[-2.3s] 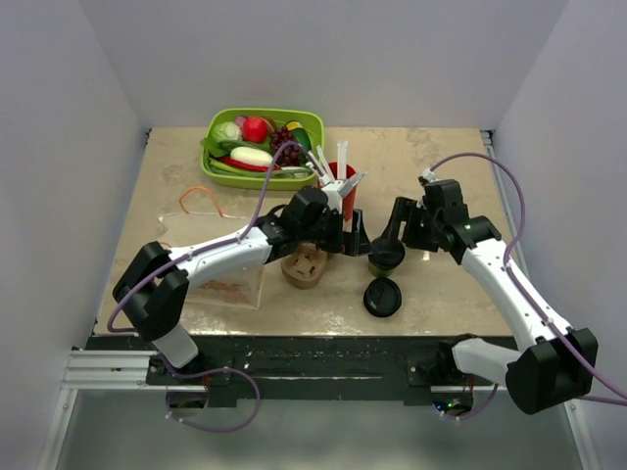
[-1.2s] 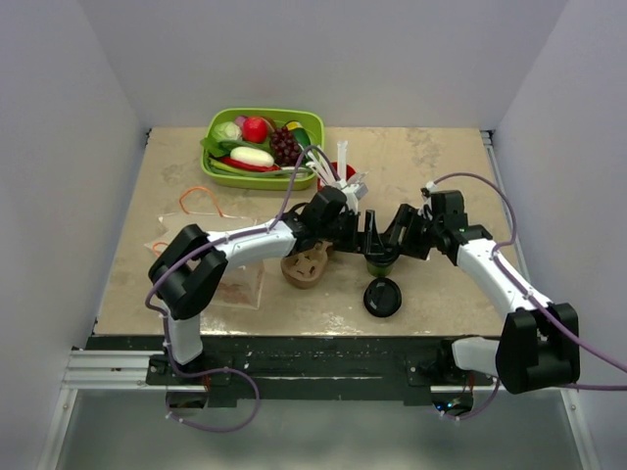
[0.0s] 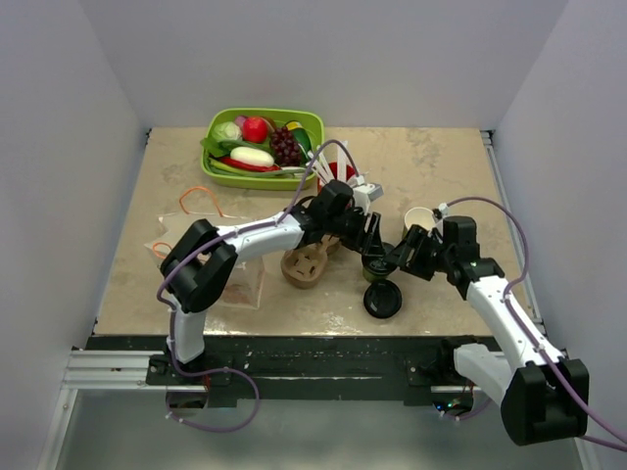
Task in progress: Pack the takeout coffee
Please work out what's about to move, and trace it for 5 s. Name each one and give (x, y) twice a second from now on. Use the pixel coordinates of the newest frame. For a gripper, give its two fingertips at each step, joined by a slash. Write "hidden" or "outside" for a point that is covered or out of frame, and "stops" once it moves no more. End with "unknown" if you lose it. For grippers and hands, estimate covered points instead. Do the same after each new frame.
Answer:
green coffee cup with black lid: (378, 262) (380, 264) (380, 264) (378, 265) (375, 265) (375, 265) (377, 264) (380, 260) (384, 253) (392, 252) (402, 261)
robot's left gripper: (372, 247)/(385, 253) (369, 228)/(391, 242) (350, 239)/(376, 246) (361, 252)/(381, 257) (363, 257)/(374, 259) (363, 256)/(373, 258) (362, 256)/(372, 257) (363, 258)/(370, 259) (365, 255)/(372, 256) (370, 237)/(383, 239) (363, 237)/(386, 245)
robot's right gripper: (384, 259)/(399, 266) (389, 247)/(414, 255) (391, 244)/(414, 253) (382, 256)/(396, 263) (381, 257)/(390, 262) (380, 256)/(387, 260) (382, 256)/(388, 261) (400, 243)/(403, 244) (399, 242)/(407, 245) (400, 236)/(413, 241) (408, 231)/(428, 238)

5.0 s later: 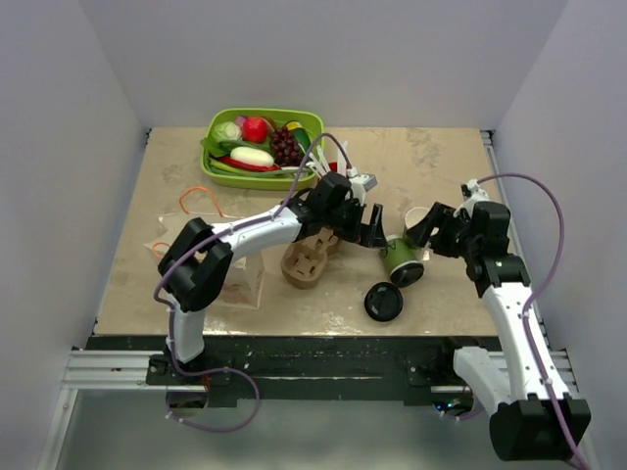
green coffee cup with black lid: (402, 261) (400, 261) (400, 260) (401, 256) (408, 247) (407, 239) (390, 226) (392, 227) (398, 236) (401, 240) (402, 240)
robot's left gripper: (363, 237)/(386, 245) (336, 230)/(362, 242) (321, 243)/(347, 255) (319, 241)/(345, 253) (316, 243)/(343, 255) (308, 244)/(336, 256) (304, 234)/(328, 254) (283, 223)/(311, 242) (278, 225)/(308, 243) (281, 225)/(310, 243) (286, 229)/(316, 245)
robot's right gripper: (408, 231)/(429, 238) (383, 275)/(404, 283) (386, 270)/(404, 279) (394, 265)/(403, 270) (404, 254)/(413, 257) (409, 248)/(418, 247) (390, 235)/(396, 231) (392, 233)/(397, 225) (384, 234)/(393, 219) (360, 214)/(386, 200) (403, 222)/(436, 231)

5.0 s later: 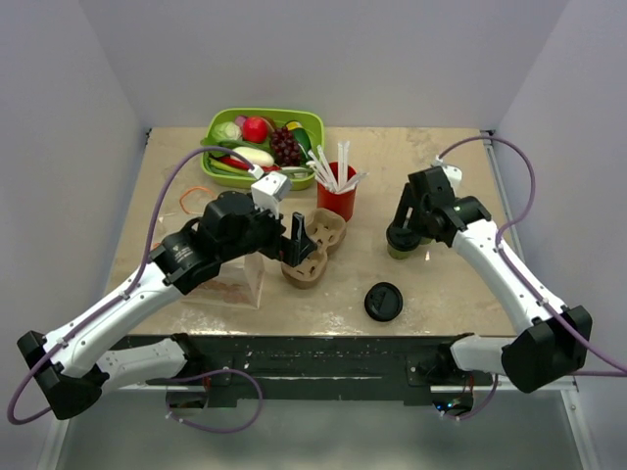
green coffee cup with black lid: (402, 240) (401, 238) (380, 217) (378, 203) stops
brown cardboard cup carrier: (315, 247) (315, 247) (315, 247) (315, 247) (315, 247) (315, 247) (315, 247) (315, 247) (315, 246) (314, 243) (327, 242)
robot's left gripper: (286, 229)/(316, 245) (292, 231)/(321, 247) (290, 231)/(320, 246) (289, 230)/(319, 244) (299, 229)/(328, 242) (309, 236)/(338, 246) (319, 235)/(340, 242) (326, 238)/(336, 244) (333, 239)/(335, 241) (332, 232)/(334, 234) (352, 243)/(353, 246)
robot's right gripper: (403, 222)/(436, 231) (402, 231)/(419, 243) (386, 209)/(396, 217) (384, 183)/(399, 197) (392, 183)/(417, 196) (433, 209)/(458, 225) (433, 218)/(458, 234) (431, 222)/(457, 236) (432, 222)/(457, 236) (431, 220)/(457, 234) (449, 211)/(476, 229)

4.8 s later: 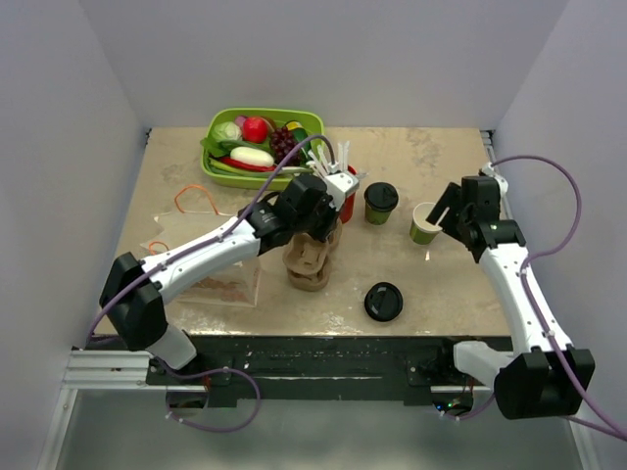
brown cardboard cup carrier: (313, 236) (343, 249) (367, 258) (378, 263) (381, 265) (381, 265) (381, 265) (381, 263) (380, 254) (386, 250) (396, 243)
paper bag with orange handles: (204, 258) (204, 258) (204, 258) (204, 258) (204, 258) (204, 258) (204, 258) (204, 257) (205, 257) (213, 252) (223, 240)
robot's left gripper: (334, 224)/(336, 226) (380, 251)/(381, 254) (390, 261)/(389, 264) (396, 270)/(395, 274) (409, 236)/(412, 272) (292, 210)/(323, 232) (220, 240)/(253, 235) (170, 237)/(203, 220) (203, 214)/(244, 199) (225, 207)/(244, 200) (254, 206)/(254, 206)
robot's right gripper: (434, 216)/(459, 231) (467, 204)/(493, 225) (473, 204)/(499, 225) (468, 204)/(495, 225) (442, 199)/(471, 215) (373, 221)/(401, 219) (370, 259)/(396, 256) (373, 259)/(387, 257) (371, 242)/(382, 241) (376, 245)/(388, 244) (387, 241)/(400, 240)

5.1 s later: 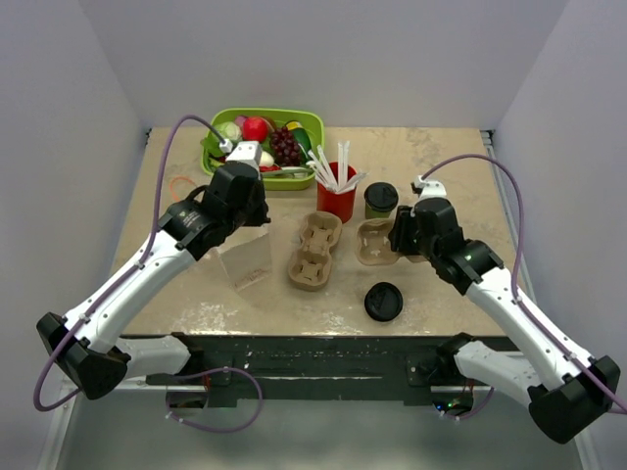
brown cardboard cup carrier: (400, 241) (405, 227) (372, 177) (276, 141) (256, 168) (259, 176) (268, 178) (269, 192) (269, 202) (270, 213) (270, 219)
paper bag with orange handles: (225, 236) (260, 215) (263, 214) (264, 213) (264, 214) (264, 215) stops
robot's left gripper: (266, 207)/(266, 207) (268, 207)/(293, 213) (207, 145)/(251, 143) (202, 165)/(232, 160) (231, 161)/(231, 161) (234, 163)/(234, 163) (234, 167)/(234, 167) stops
robot's right gripper: (391, 235)/(404, 234) (395, 220)/(408, 220) (373, 174)/(386, 172) (272, 132)/(277, 124) (236, 167)/(239, 164) (250, 174)/(257, 171) (267, 166)/(275, 161) (272, 185)/(280, 176) (269, 208)/(279, 197) (272, 223)/(288, 207) (269, 224)/(291, 204)

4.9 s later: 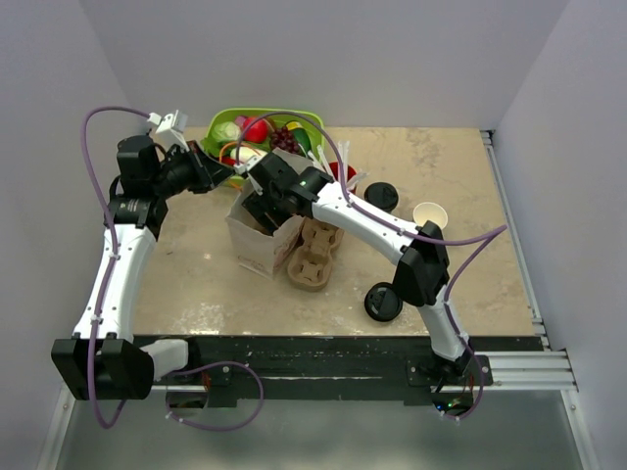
robot's left gripper: (233, 170)/(233, 170) (234, 173)/(234, 173) (233, 174)/(233, 174) (228, 174)/(228, 174) (224, 178)/(224, 178) (221, 183)/(221, 183) stops
robot's right gripper: (271, 225)/(292, 205) (260, 202)/(289, 180) (259, 192)/(291, 171) (260, 178)/(293, 157) (359, 111)/(400, 110) (372, 156)/(409, 158) (369, 159)/(405, 159) (366, 172)/(398, 171) (389, 187)/(408, 189) (391, 190)/(404, 192) (391, 192)/(398, 193)

